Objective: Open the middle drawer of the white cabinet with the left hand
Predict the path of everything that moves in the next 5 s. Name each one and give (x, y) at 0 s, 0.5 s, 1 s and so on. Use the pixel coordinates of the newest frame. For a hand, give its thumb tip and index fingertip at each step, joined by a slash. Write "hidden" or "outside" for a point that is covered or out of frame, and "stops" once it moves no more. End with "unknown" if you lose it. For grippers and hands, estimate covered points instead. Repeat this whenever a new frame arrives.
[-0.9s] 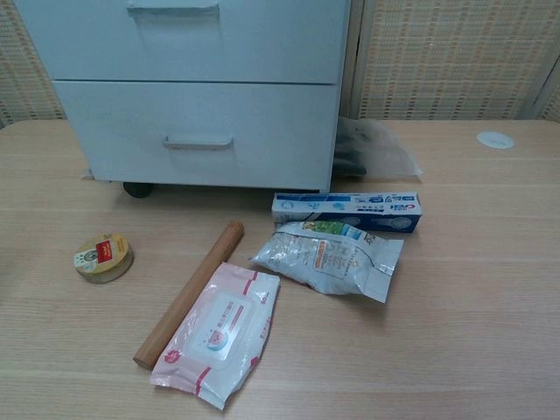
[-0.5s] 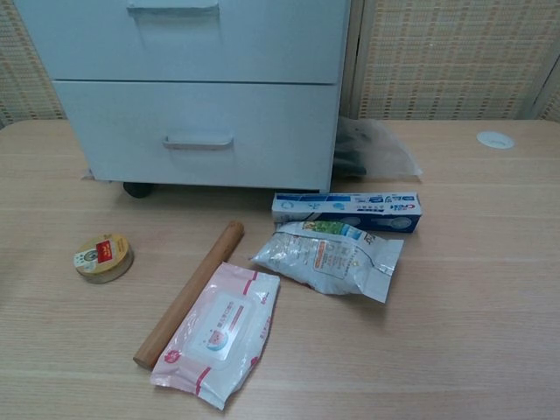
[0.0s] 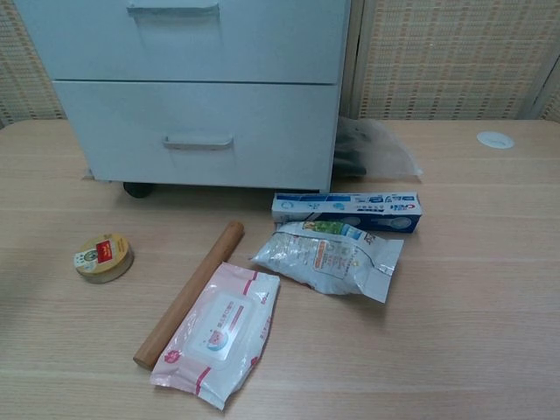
white middle drawer with handle: (185, 31) (185, 31) (185, 31) (185, 31) (185, 31) (185, 32) (177, 38) (170, 44) (166, 47) (162, 52) (155, 60)
left robot hand: outside (65, 69)/(116, 14) (90, 48)/(147, 17) (110, 30)/(161, 1) (117, 31)/(167, 3) (123, 32)/(172, 6) (116, 41)/(168, 14) (105, 37)/(167, 22) (95, 46)/(161, 27) (78, 58)/(155, 36) (61, 68)/(146, 48)

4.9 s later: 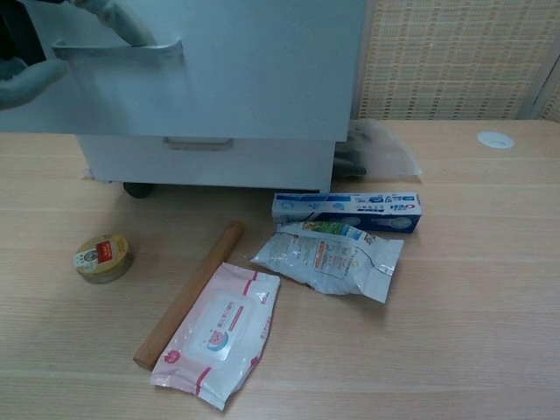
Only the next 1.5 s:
left robot hand: (66, 66)/(148, 45) (41, 73)/(141, 56) (0, 39)/(92, 12) outside

